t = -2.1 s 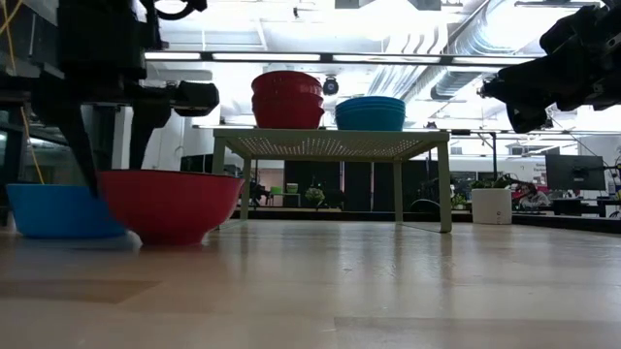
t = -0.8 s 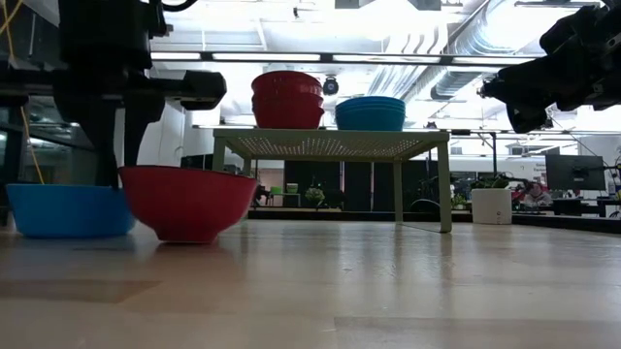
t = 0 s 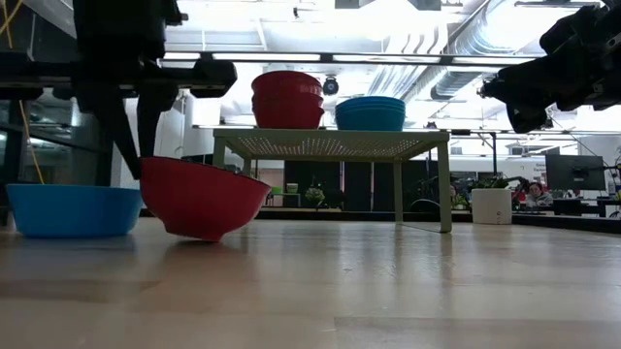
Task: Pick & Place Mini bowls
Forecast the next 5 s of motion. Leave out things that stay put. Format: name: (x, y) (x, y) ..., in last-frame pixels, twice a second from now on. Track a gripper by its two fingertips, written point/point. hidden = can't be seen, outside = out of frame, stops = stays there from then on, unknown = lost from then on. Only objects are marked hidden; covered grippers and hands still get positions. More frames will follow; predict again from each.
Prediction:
red bowl: (204, 198) (221, 172) (258, 91) (278, 11) (278, 9) (282, 34) (286, 58) (288, 65) (288, 77) (290, 85) (291, 86)
robot's left gripper: (148, 162)/(147, 162) (167, 137)/(167, 137) (201, 64)/(201, 64) outside outside (255, 16)/(255, 16) (267, 44)/(267, 44) (264, 54)/(264, 54) (260, 62)/(260, 62) (265, 69)/(265, 69) (270, 71)/(263, 72)

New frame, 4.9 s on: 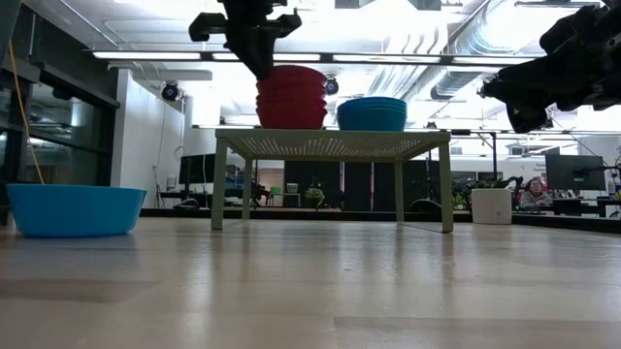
blue bowl: (76, 210) (76, 210) (76, 210) (76, 210) (76, 210) (76, 210) (76, 210) (83, 210) (100, 210) (105, 210) (108, 199)
robot's left gripper: (269, 71)/(264, 72) (266, 69)/(253, 71) (250, 52)/(236, 54) (188, 42)/(171, 36) (117, 83)/(96, 75) (77, 121)/(44, 113) (50, 163)/(11, 159) (63, 184)/(27, 184) (65, 188)/(54, 188) (62, 187)/(62, 187) (66, 181)/(66, 181)

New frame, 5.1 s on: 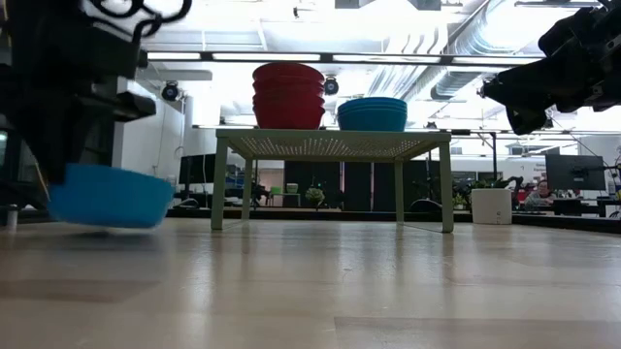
blue bowl: (109, 196) (173, 127) (237, 59) (295, 19) (344, 24) (363, 20) (345, 6) (351, 0) (345, 0) (348, 0) (350, 0)
robot's left gripper: (70, 169)/(70, 169) (115, 106)/(115, 106) (175, 32)/(175, 32) outside outside outside outside outside outside outside outside
robot's right gripper: (497, 81)/(485, 92) (497, 80)/(485, 92) (497, 80)/(485, 92) (497, 80)/(485, 92) (497, 81)/(485, 92) (496, 83)/(485, 94) (496, 83)/(485, 94) (496, 83)/(485, 94) (497, 77)/(486, 92) (496, 51)/(488, 72) (472, 39)/(472, 59)

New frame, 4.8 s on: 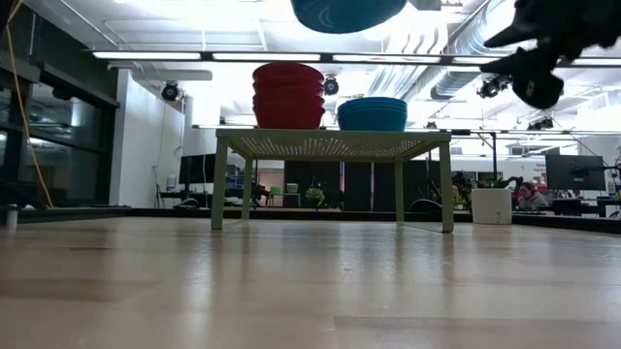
blue bowl: (349, 0) (352, 0) (368, 23) (367, 22) (367, 21) (365, 23) (360, 29) (352, 55) (356, 55) (370, 45) (389, 34)
robot's left gripper: outside outside (310, 12)/(310, 12) (319, 6)/(319, 6) (315, 8)/(315, 8) (310, 10)/(310, 10) (311, 10)/(311, 10) (293, 39)/(293, 39) (295, 34)/(295, 34) (314, 27)/(314, 27) (328, 21)/(328, 21)
robot's right gripper: (484, 49)/(481, 69) (458, 28)/(464, 47) (447, 25)/(458, 40) (428, 18)/(441, 34) (425, 3)/(439, 22) outside/(442, 10) outside/(423, 17) (405, 2)/(417, 23) outside outside/(419, 16) (413, 3)/(419, 24)

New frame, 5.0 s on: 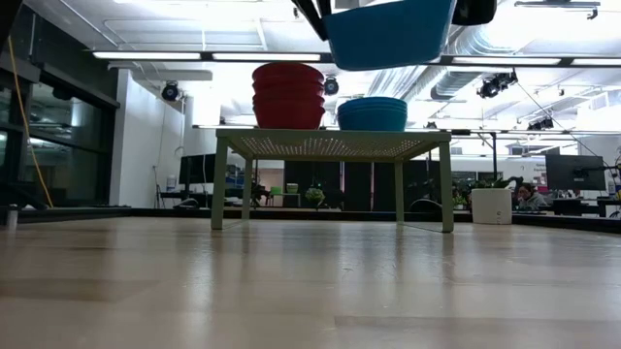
blue bowl: (389, 34) (397, 31) (407, 24) (404, 33) (418, 43) (447, 59) (466, 61) (471, 52) (468, 45) (455, 35) (430, 21)
robot's left gripper: (328, 21)/(328, 21) (334, 18)/(334, 18) (347, 10)/(340, 14) (353, 9)/(312, 29) (333, 18)/(298, 33) (304, 31)/(271, 41) (275, 1)/(251, 4) (225, 20)/(213, 20) (188, 45)/(185, 40) (161, 47)/(157, 39) (162, 63)/(155, 56)
robot's right gripper: (413, 3)/(419, 24) (417, 31)/(422, 45) (424, 45)/(424, 46) (434, 58)/(434, 58) (430, 74)/(430, 74) (451, 83)/(451, 83) (468, 85)/(468, 85) (471, 71)/(471, 71) (471, 67)/(471, 67) (465, 66)/(465, 66) (439, 35)/(439, 35)

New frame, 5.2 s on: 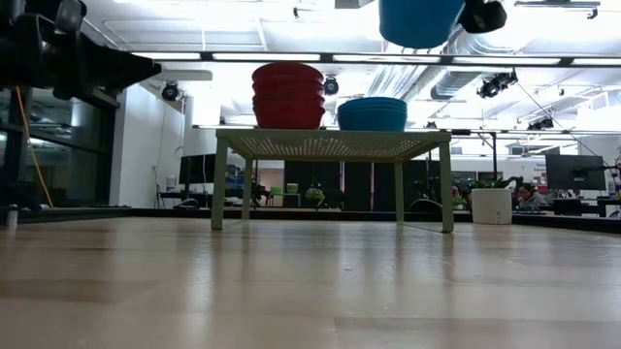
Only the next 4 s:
blue bowl: (421, 15) (383, 69) (380, 80) (376, 91) (374, 101) (374, 105) (367, 105) stops
robot's right gripper: (435, 38)/(435, 38) (402, 83)/(402, 83) (391, 103)/(391, 103) (398, 110)/(398, 110) (397, 108)/(399, 109) (393, 106)/(403, 110) (386, 93)/(395, 99) (415, 60)/(422, 67) (436, 39)/(438, 51)

